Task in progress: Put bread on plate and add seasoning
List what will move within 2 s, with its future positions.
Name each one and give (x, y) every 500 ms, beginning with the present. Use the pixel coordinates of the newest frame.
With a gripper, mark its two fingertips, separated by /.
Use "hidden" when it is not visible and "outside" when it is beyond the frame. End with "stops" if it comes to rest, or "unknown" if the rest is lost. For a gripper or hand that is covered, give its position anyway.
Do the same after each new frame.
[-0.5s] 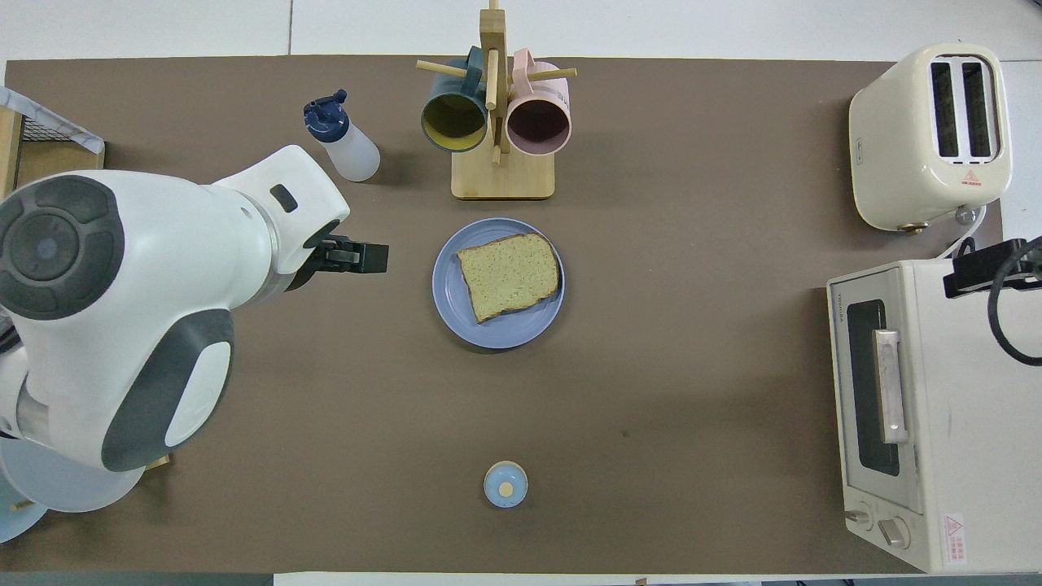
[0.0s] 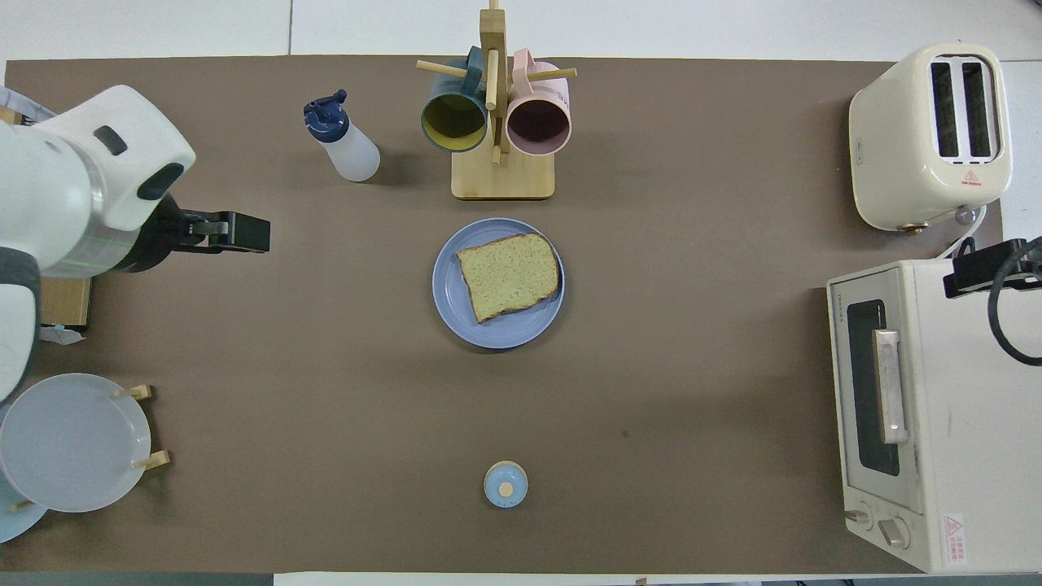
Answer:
robot's left gripper: (257, 239)/(169, 239) (155, 271)/(64, 265) (123, 268)/(25, 261) (139, 270)/(44, 262) (152, 271)/(58, 262)

